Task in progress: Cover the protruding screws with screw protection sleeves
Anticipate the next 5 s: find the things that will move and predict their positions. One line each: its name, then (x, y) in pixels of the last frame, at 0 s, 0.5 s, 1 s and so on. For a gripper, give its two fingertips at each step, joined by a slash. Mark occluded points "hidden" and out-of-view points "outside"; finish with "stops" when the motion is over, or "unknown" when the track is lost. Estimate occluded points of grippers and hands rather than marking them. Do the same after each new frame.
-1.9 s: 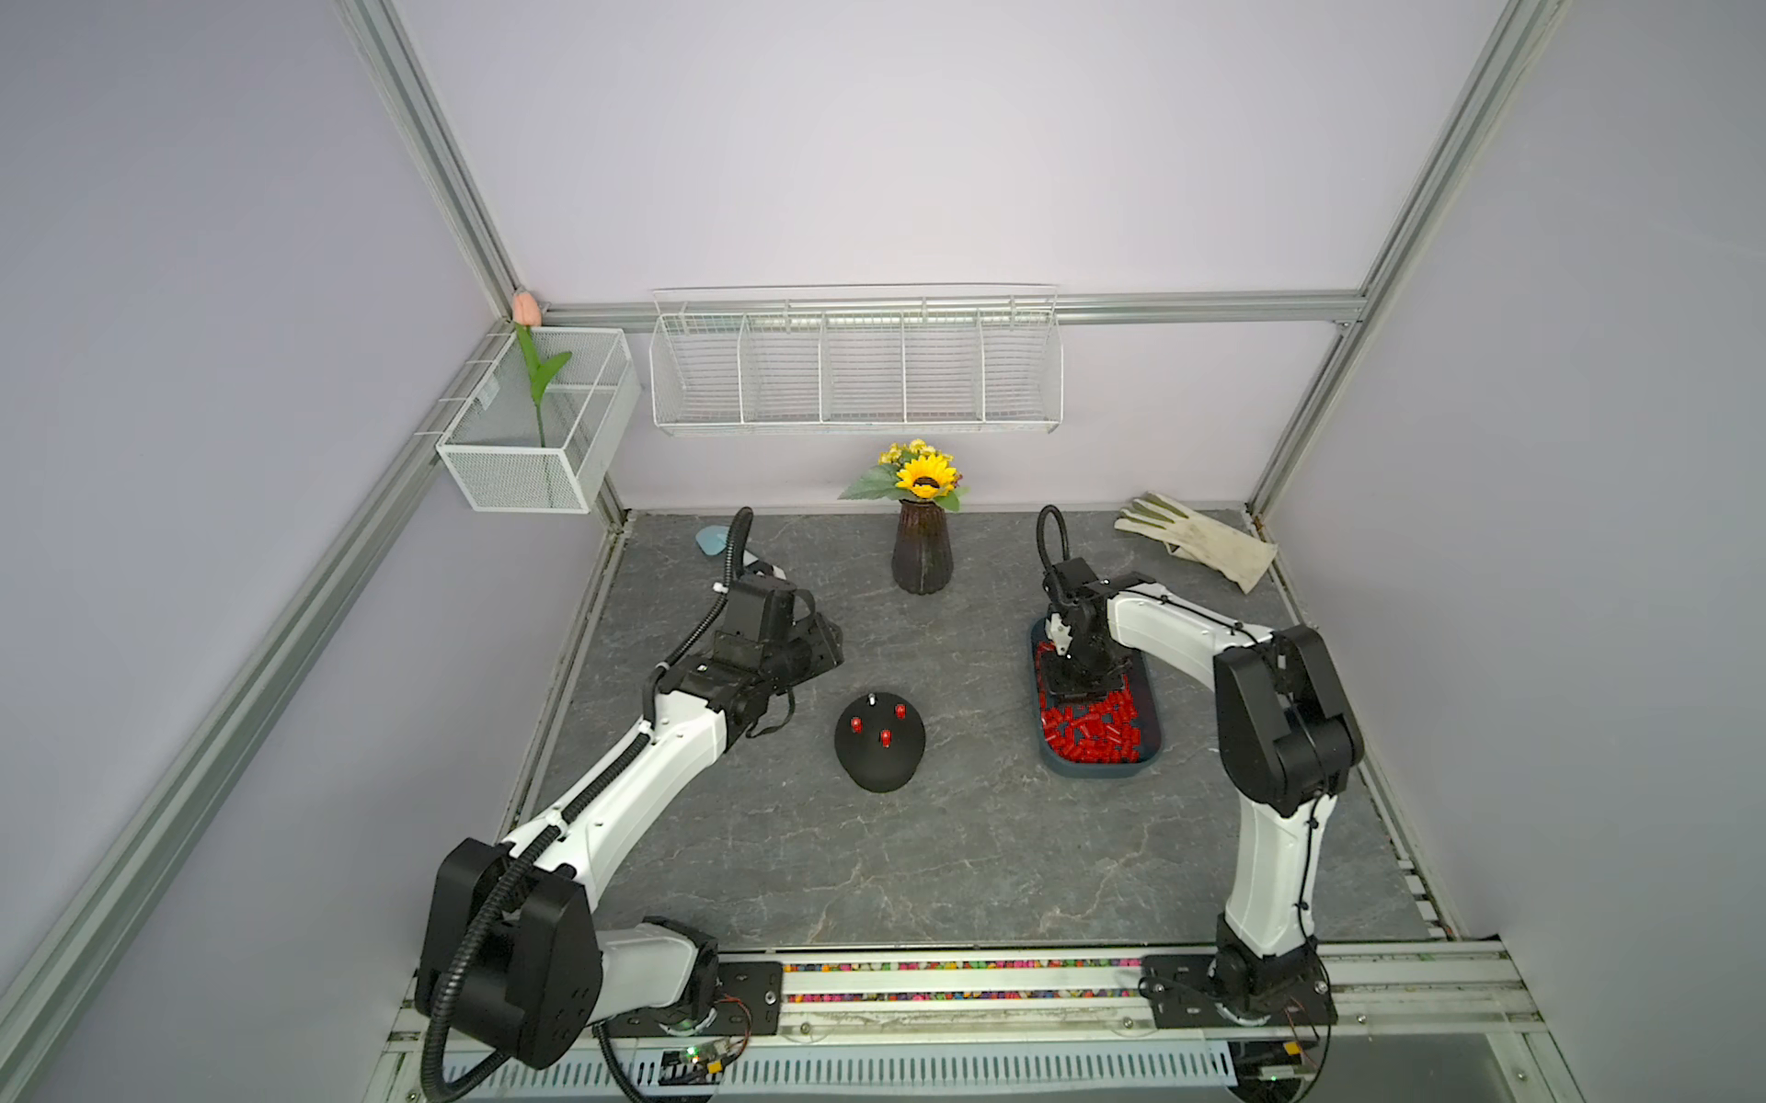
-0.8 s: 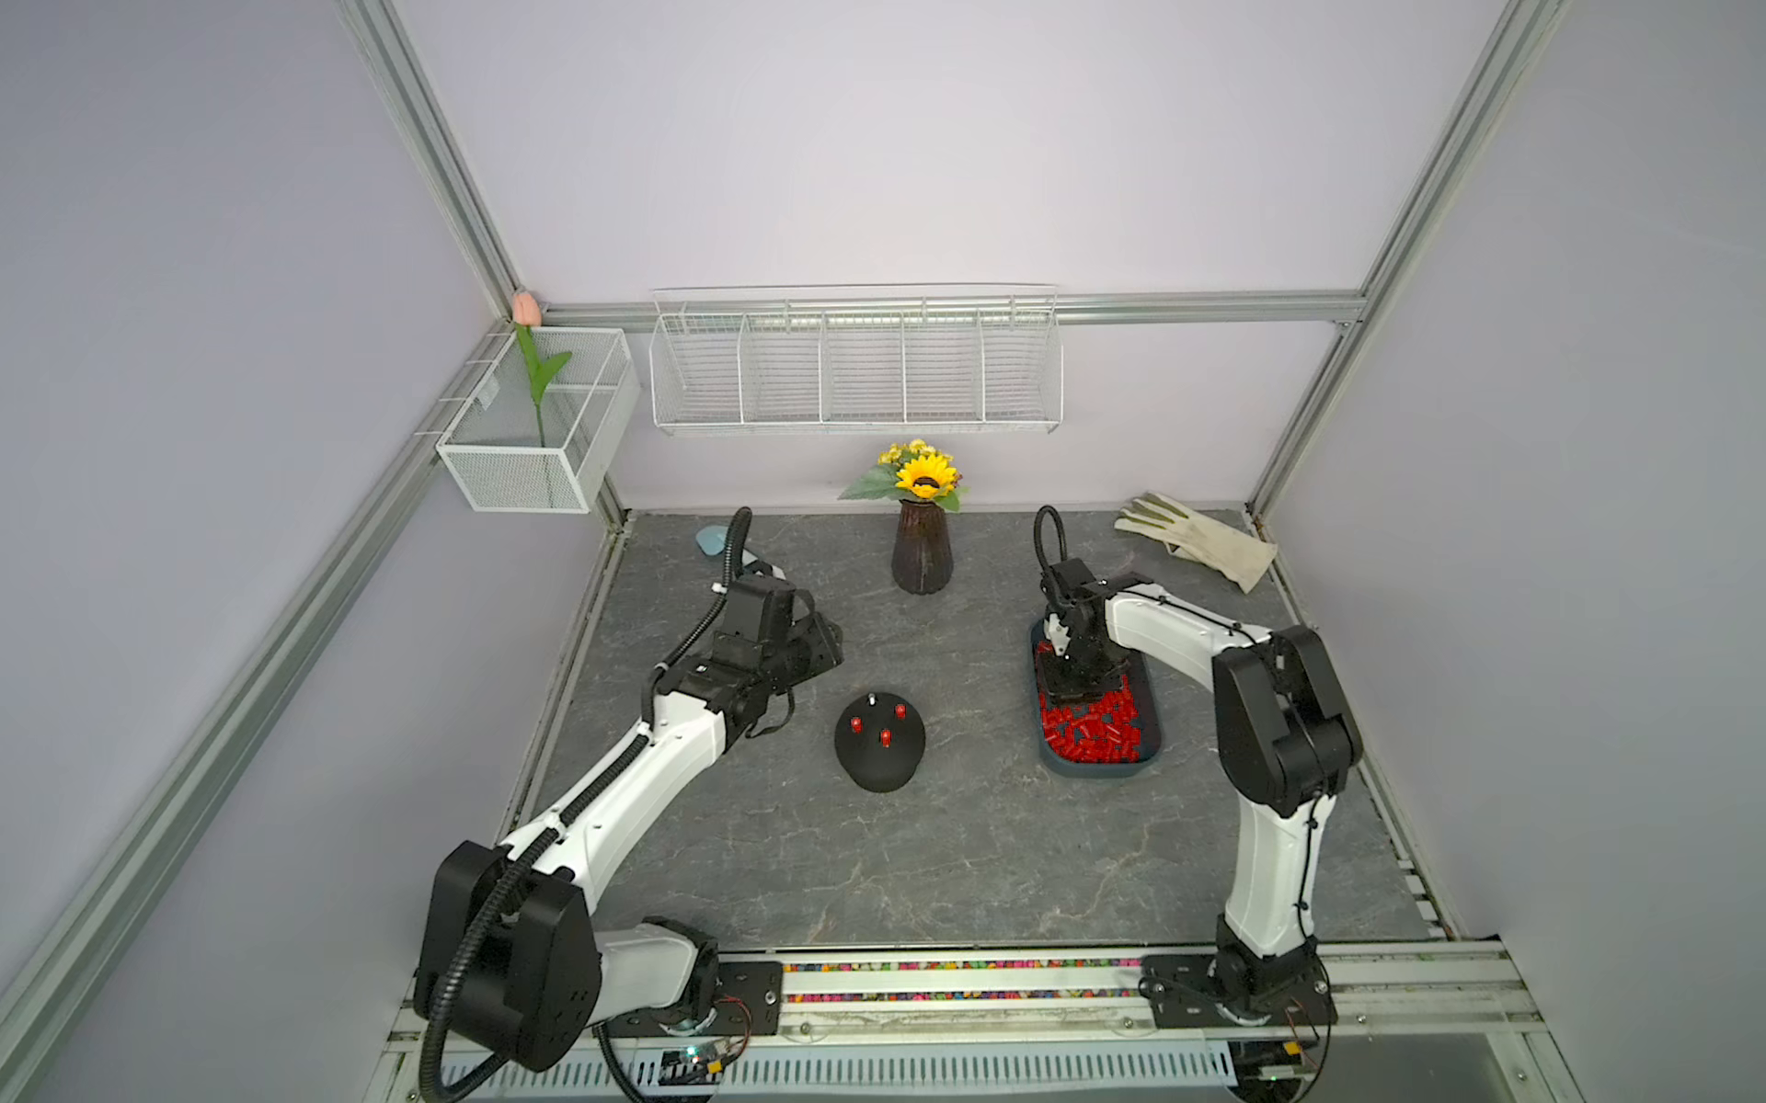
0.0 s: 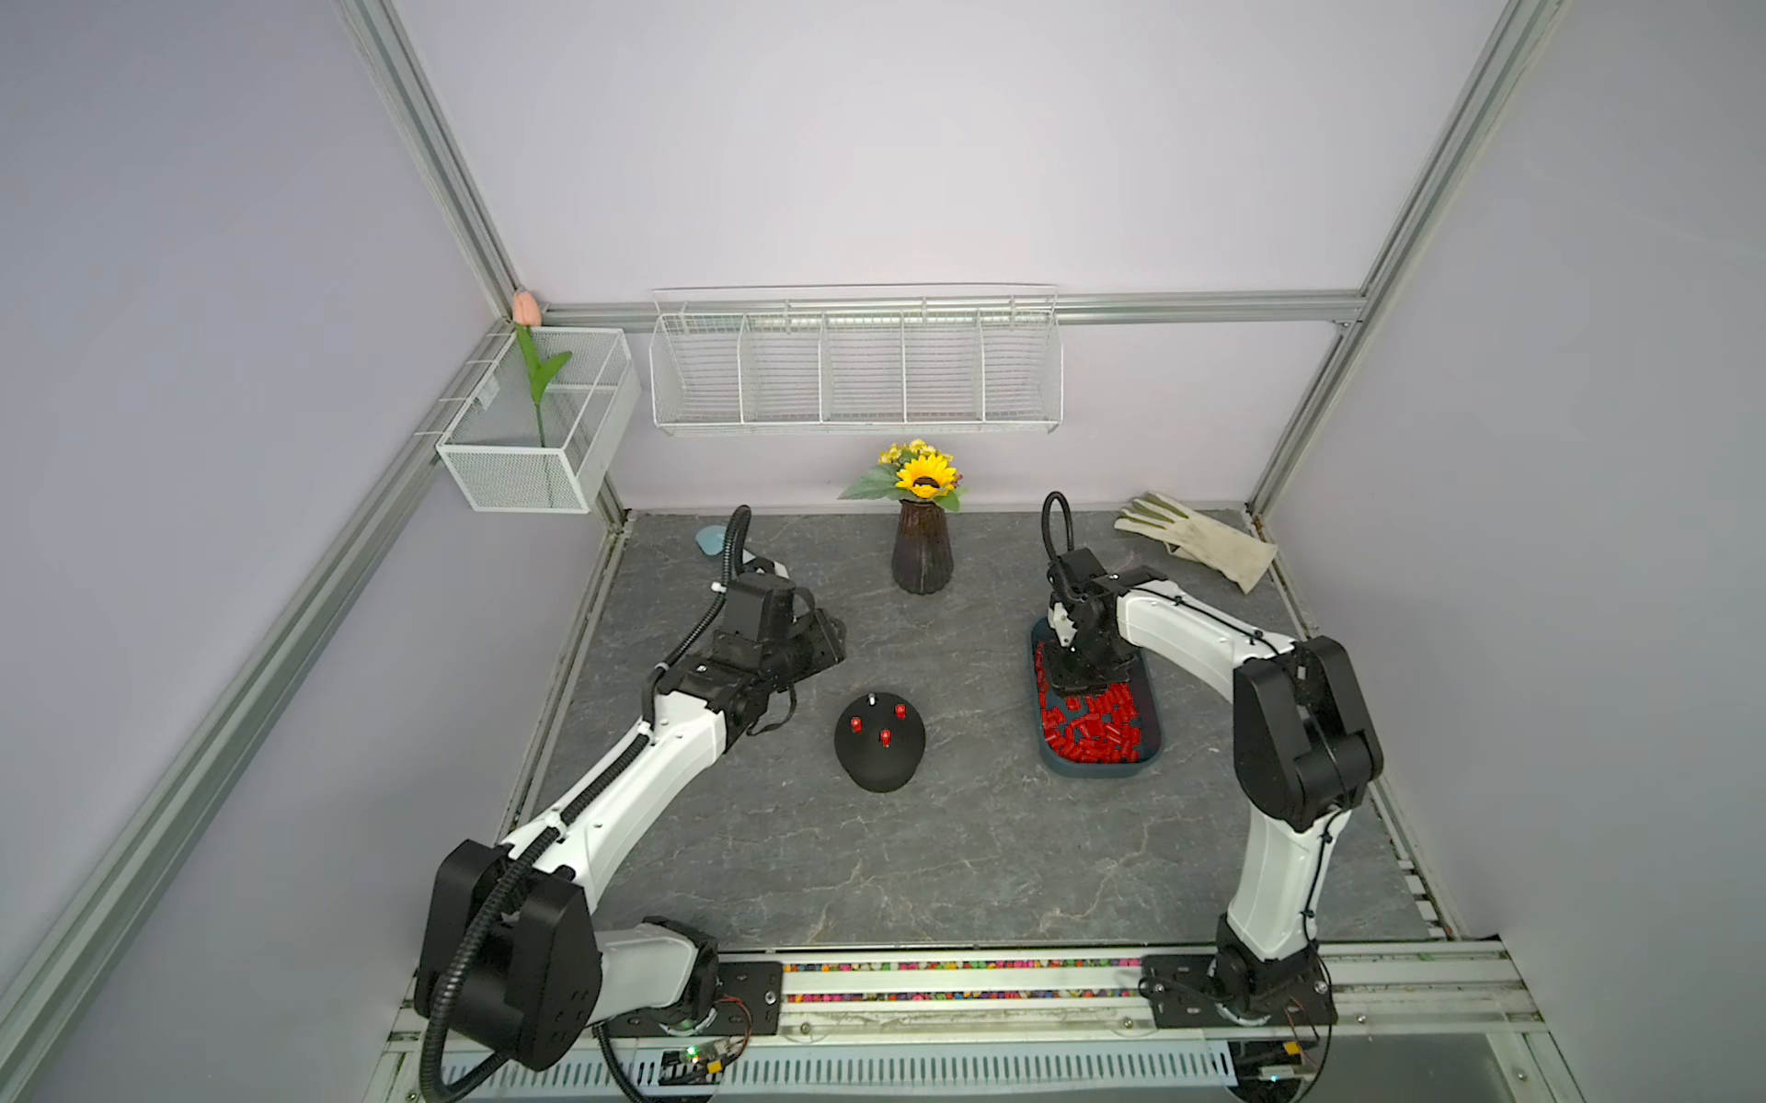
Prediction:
robot's left gripper: (814, 642)/(843, 628) (815, 643)/(844, 629) (815, 643)/(844, 629) (815, 643)/(844, 629) (815, 643)/(843, 629) (814, 642)/(843, 629) (813, 642)/(842, 628) (815, 642)/(843, 628) (883, 623)/(911, 614) (966, 619)/(990, 613) (957, 622)/(983, 616)

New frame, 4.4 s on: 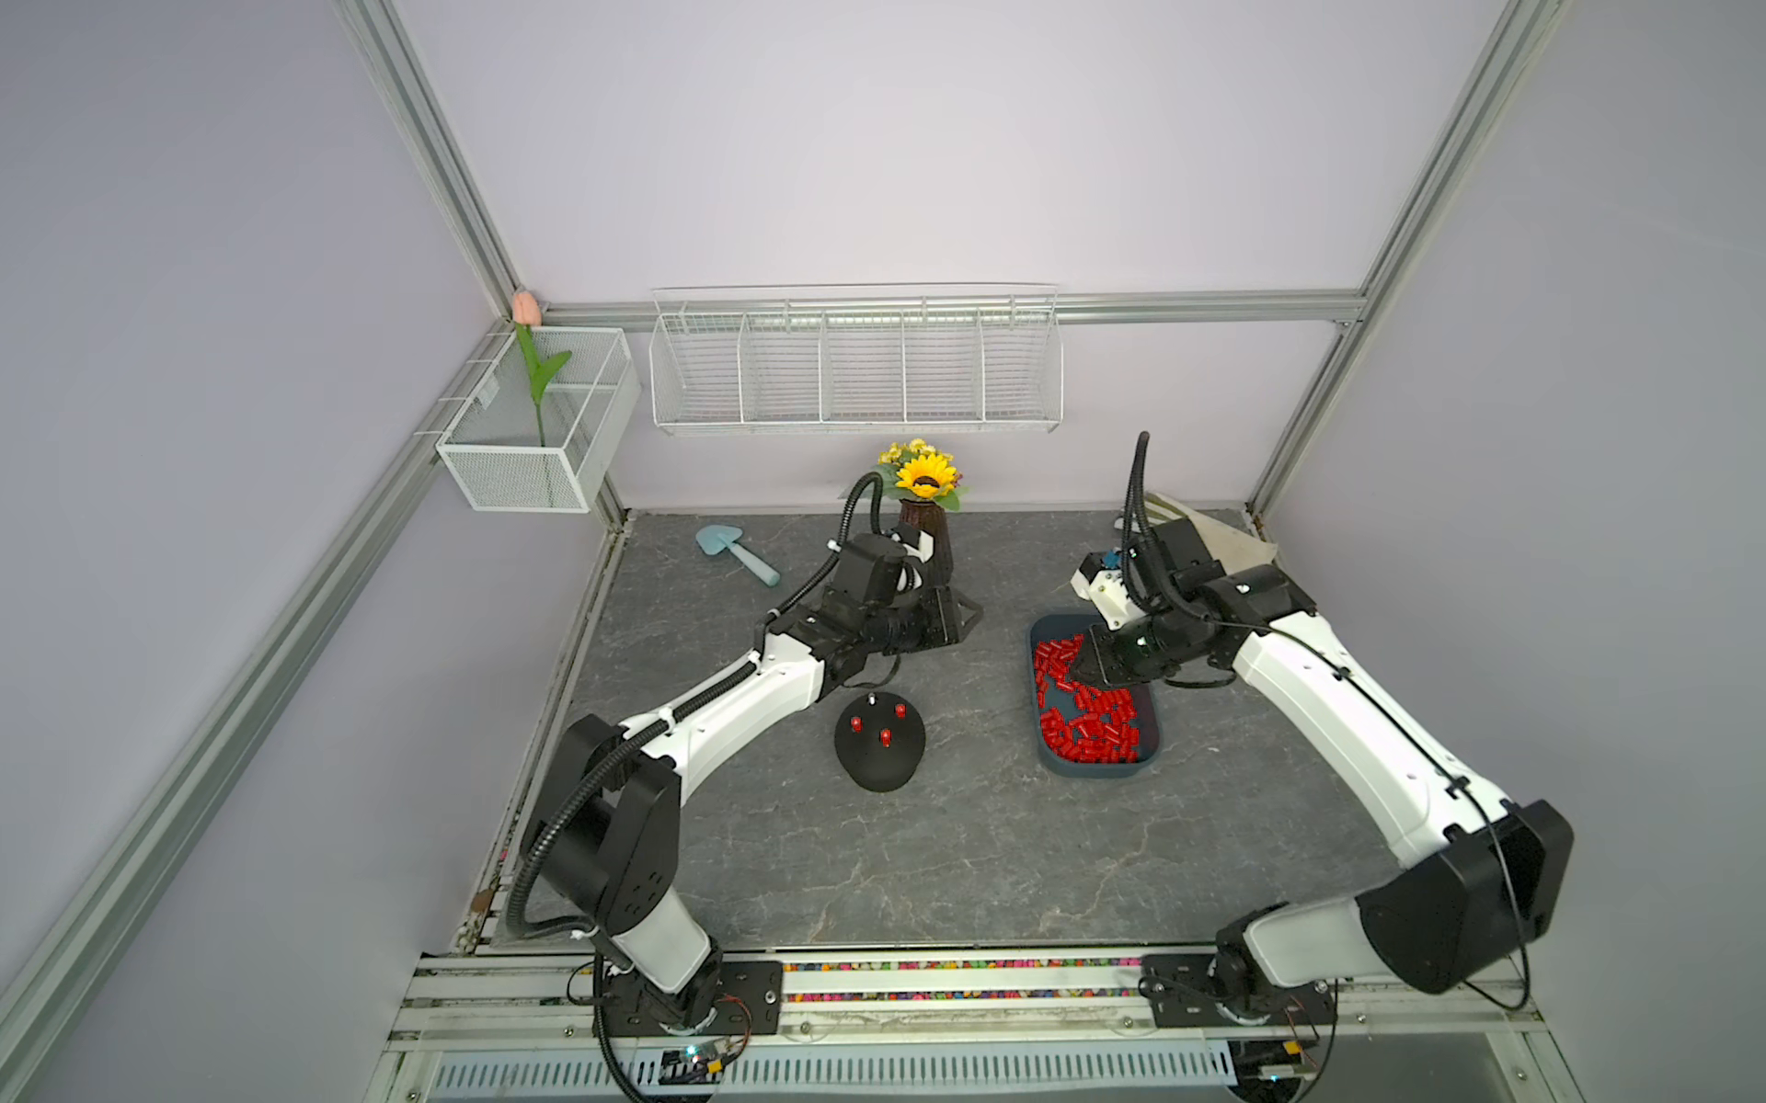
red screw protection sleeve: (1079, 698) (1079, 698) (1079, 698) hidden hidden hidden hidden (1073, 692) (1079, 676) (1073, 676) (1063, 666)
robot's left gripper: (957, 619)/(982, 613) (961, 621)/(986, 615) (934, 612)/(962, 606) (924, 622)/(952, 616) (920, 621)/(948, 615) (920, 621)/(948, 615) (919, 621)/(947, 615) (932, 625)/(959, 619) (982, 613)/(1008, 608) (1027, 622)/(1057, 617) (1051, 635)/(1081, 632)
robot's right gripper: (1071, 676)/(1080, 674) (1075, 692)/(1086, 691) (1065, 699)/(1079, 697) (1075, 697)/(1089, 695) (1071, 707)/(1084, 705) (1072, 713)/(1086, 711) (1075, 713)/(1083, 712) (1073, 696)/(1081, 695) (1079, 678)/(1087, 677) stops

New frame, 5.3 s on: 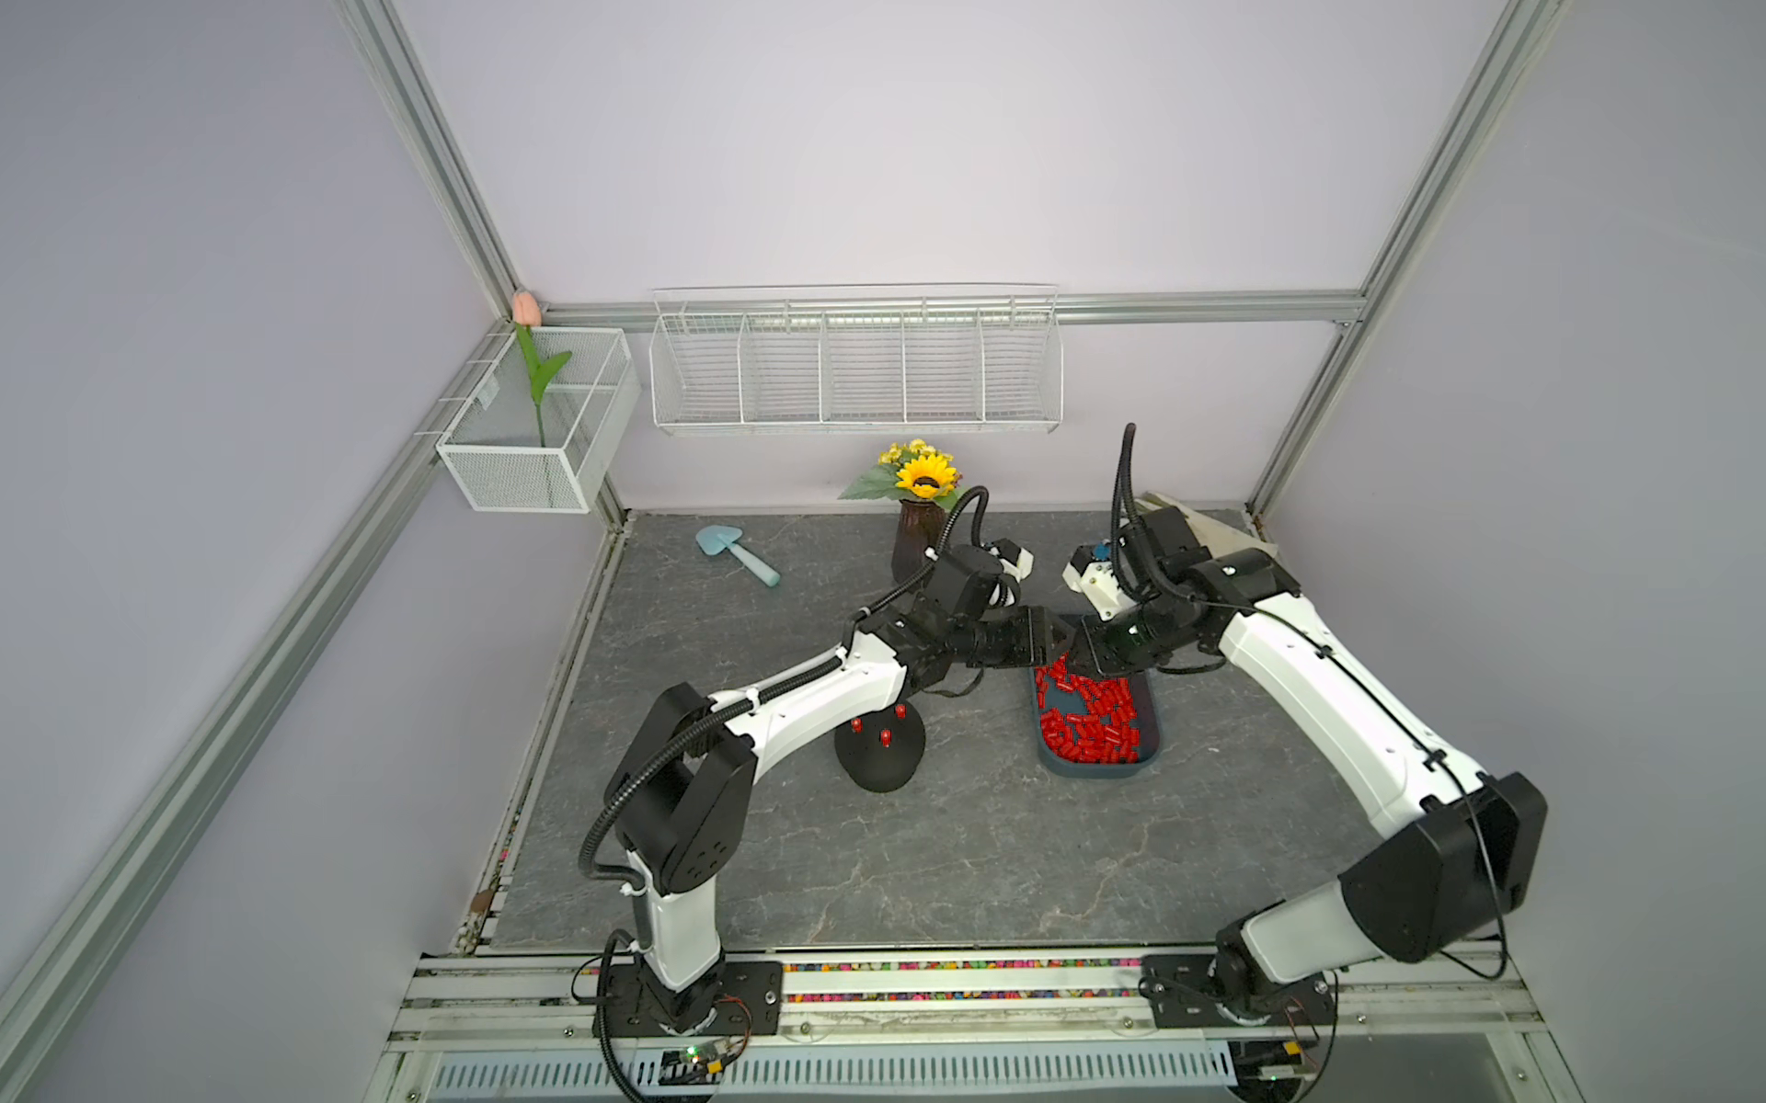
red screw protection sleeve: (1060, 659) (1057, 651) (1057, 651) (1062, 658) (982, 667) (918, 672) (887, 684) (872, 692) stops
robot's left gripper: (1051, 643)/(1078, 640) (1047, 653)/(1074, 651) (1045, 652)/(1073, 650) (988, 602)/(1016, 597) (868, 605)/(895, 594) (818, 650)/(846, 636) (802, 665)/(829, 649) stops
robot's right gripper: (1067, 668)/(1075, 667) (1068, 665)/(1075, 664) (1068, 665)/(1075, 664) (1063, 665)/(1070, 664) (989, 663)/(995, 660) (911, 674)/(917, 671) (880, 687)/(886, 684) stops

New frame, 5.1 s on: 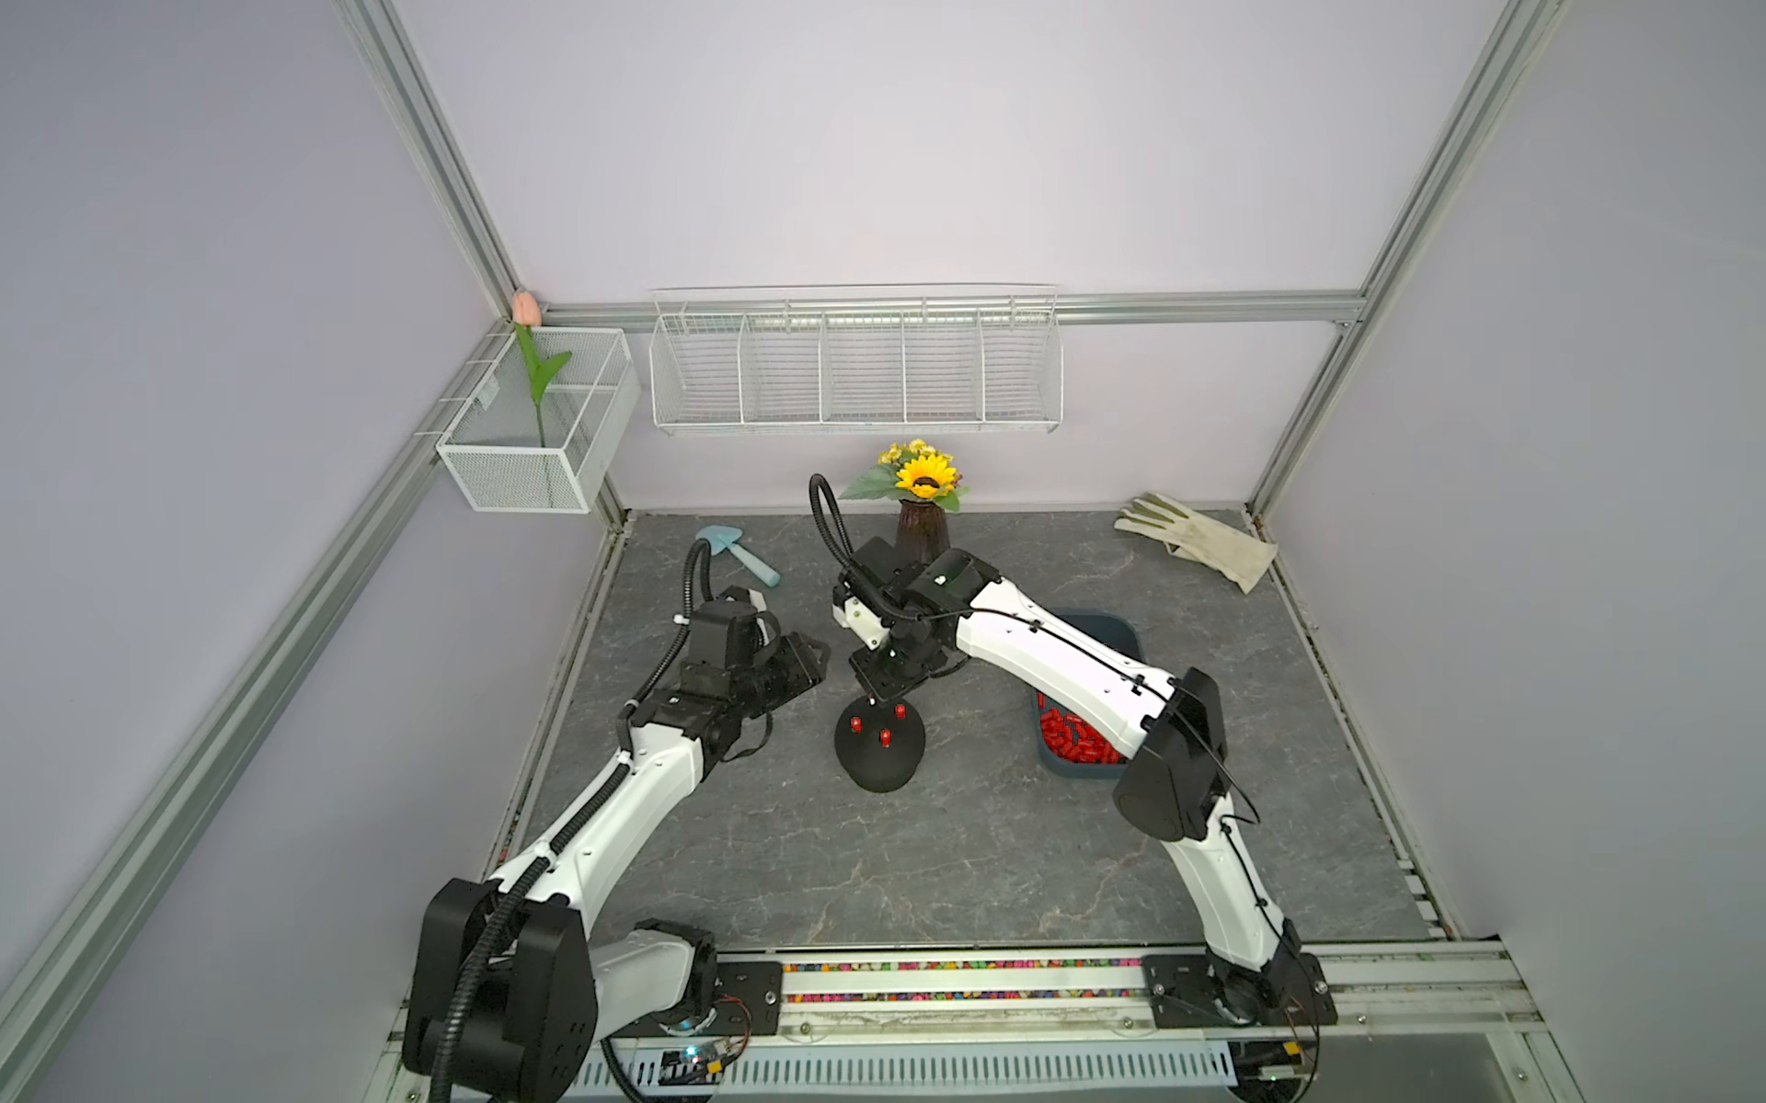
robot's left gripper: (801, 666)/(827, 650) (800, 668)/(826, 652) (798, 668)/(823, 652) (797, 667)/(822, 650) (796, 667)/(822, 650) (796, 667)/(822, 650) (739, 675)/(786, 647) (647, 675)/(718, 644) (648, 672)/(717, 652) stops
robot's right gripper: (875, 693)/(880, 690) (873, 698)/(879, 695) (867, 702)/(885, 690) (869, 698)/(889, 685) (876, 695)/(895, 683) (880, 693)/(899, 682) (950, 644)/(979, 633) (1115, 645)/(1181, 648) (1199, 683)/(1268, 699) (1184, 669)/(1248, 682) (1162, 652)/(1223, 658)

